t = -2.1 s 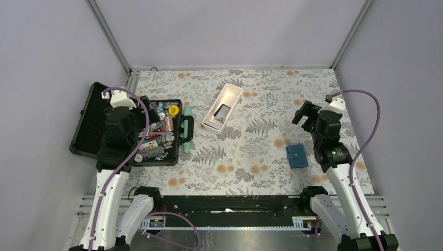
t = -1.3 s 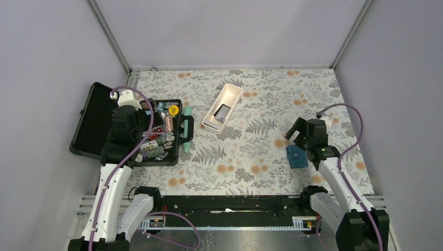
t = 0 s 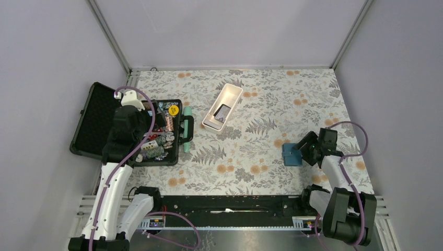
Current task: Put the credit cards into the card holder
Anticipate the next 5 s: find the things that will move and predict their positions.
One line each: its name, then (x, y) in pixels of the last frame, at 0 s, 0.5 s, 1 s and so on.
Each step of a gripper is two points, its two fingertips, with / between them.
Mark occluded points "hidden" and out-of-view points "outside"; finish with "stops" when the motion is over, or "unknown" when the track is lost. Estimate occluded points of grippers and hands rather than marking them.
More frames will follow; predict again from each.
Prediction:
blue card holder: (292, 155) (272, 146) (267, 143) (267, 143) (263, 143) (259, 144) (255, 140) (252, 129) (251, 126) stops
robot's left gripper: (142, 118)/(163, 113) (143, 119)/(165, 114) (153, 118)/(173, 115) (155, 118)/(175, 116) (162, 119)/(182, 117) (196, 129)/(213, 129) (214, 128)/(228, 127) (224, 127)/(235, 127) (234, 132)/(245, 132) (245, 133)/(248, 133) (246, 134)/(247, 134)
robot's right gripper: (293, 147)/(302, 156) (272, 143)/(281, 150) (267, 141)/(276, 147) (269, 141)/(277, 147) (270, 144)/(271, 145) (267, 147)/(267, 147) (262, 141)/(262, 141) (262, 131)/(262, 131) (259, 126)/(259, 126) (259, 127)/(259, 127) (257, 123)/(262, 123)

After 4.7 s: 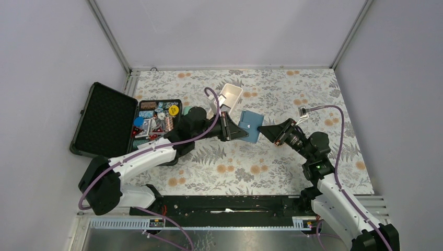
blue card holder: (250, 127) (245, 124) (245, 127) (245, 128) (244, 128) (243, 129) (243, 133) (243, 131) (244, 130) stops
robot's left gripper: (247, 134)/(248, 134) (242, 132)/(243, 132) (242, 135)/(243, 136) (244, 136)/(244, 137) (230, 126)/(241, 136) (215, 118)/(233, 135) (228, 124)/(239, 141) (233, 129)/(240, 141) (234, 131)/(238, 138) (234, 129)/(238, 134) (238, 132)/(239, 133)
robot's right gripper: (258, 127)/(260, 127) (256, 123)/(259, 121) (254, 121)/(252, 118) (249, 123)/(248, 122) (246, 117)/(246, 117) (245, 127)/(245, 127) (245, 130)/(245, 130) (245, 131)/(245, 131) (243, 130)/(243, 130) stops

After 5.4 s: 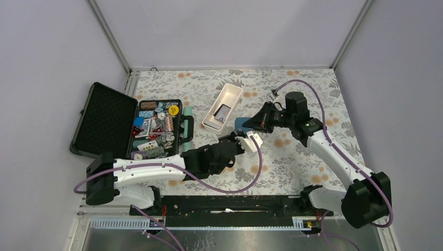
blue card holder: (244, 127) (244, 128) (242, 135) (242, 138) (243, 137) (243, 136) (241, 137) (237, 139) (228, 151) (230, 159) (228, 159)
robot's left gripper: (238, 131)/(238, 131) (237, 130)/(238, 131) (232, 124)/(232, 125) (212, 118)/(223, 121) (211, 125)/(228, 128) (225, 137)/(234, 139) (229, 135)/(230, 135) (226, 136)/(226, 136) (224, 146)/(225, 146) (221, 151)/(222, 151) (212, 153)/(213, 153)
robot's right gripper: (243, 126)/(243, 126) (244, 127)/(244, 127) (244, 131)/(244, 131) (243, 134)/(243, 134) (244, 131)/(244, 131) (243, 130)/(243, 130) (243, 131)/(243, 131) (242, 132)/(246, 132) (246, 145)/(257, 149) (246, 149)/(256, 153) (241, 157)/(247, 158)

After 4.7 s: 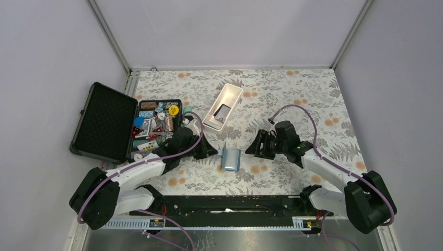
robot's left gripper: (216, 152)/(217, 151) (208, 155)/(209, 155) (206, 156)/(207, 156) stops
robot's right gripper: (246, 152)/(254, 155) (236, 157)/(241, 158) (232, 157)/(236, 158) (233, 157)/(237, 158) (228, 157)/(232, 158) (215, 157)/(218, 158) (216, 150)/(223, 150) (237, 152)/(242, 152) (240, 160)/(243, 160) (233, 160)/(235, 160) (225, 157)/(227, 157)

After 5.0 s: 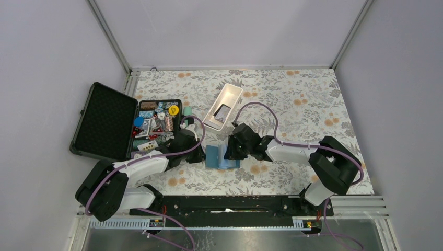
blue card holder: (223, 157) (222, 155) (221, 154) (220, 154) (221, 154) (226, 152) (230, 152) (234, 153) stops
robot's left gripper: (206, 158)/(207, 158) (205, 155)/(209, 154) (200, 147)/(217, 146) (204, 152)/(222, 155) (205, 152)/(223, 156) (213, 155)/(218, 156) (218, 154)/(219, 154) (219, 153)/(230, 155) (222, 155)/(235, 158) (228, 156)/(228, 156) (225, 157)/(226, 157)
robot's right gripper: (224, 157)/(227, 157) (227, 158)/(227, 158) (224, 157)/(224, 157) (225, 158)/(225, 158) (225, 157)/(225, 157) (230, 154)/(230, 154) (237, 155)/(237, 155) (239, 154)/(239, 154) (238, 154)/(238, 154) (240, 154)/(240, 154) (245, 155)/(256, 155)

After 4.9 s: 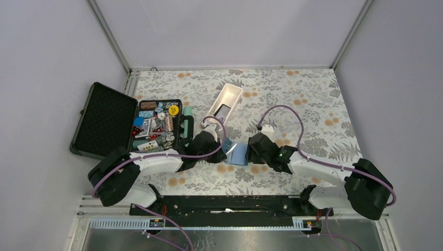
robot's left gripper: (225, 156)/(226, 157) (224, 156)/(225, 156) (225, 157)/(225, 157) (223, 158)/(224, 158) (216, 159)/(224, 158) (211, 152)/(227, 153) (208, 151)/(223, 153) (206, 151)/(217, 153) (205, 150)/(216, 152) (206, 144)/(219, 146) (222, 143)/(234, 145)
robot's right gripper: (246, 156)/(254, 156) (242, 154)/(254, 155) (239, 156)/(247, 156) (240, 159)/(246, 159) (238, 157)/(241, 157) (237, 155)/(239, 155) (237, 155)/(239, 155) (238, 155)/(239, 155) (242, 156)/(246, 156) (240, 153)/(243, 153) (240, 154)/(242, 154)

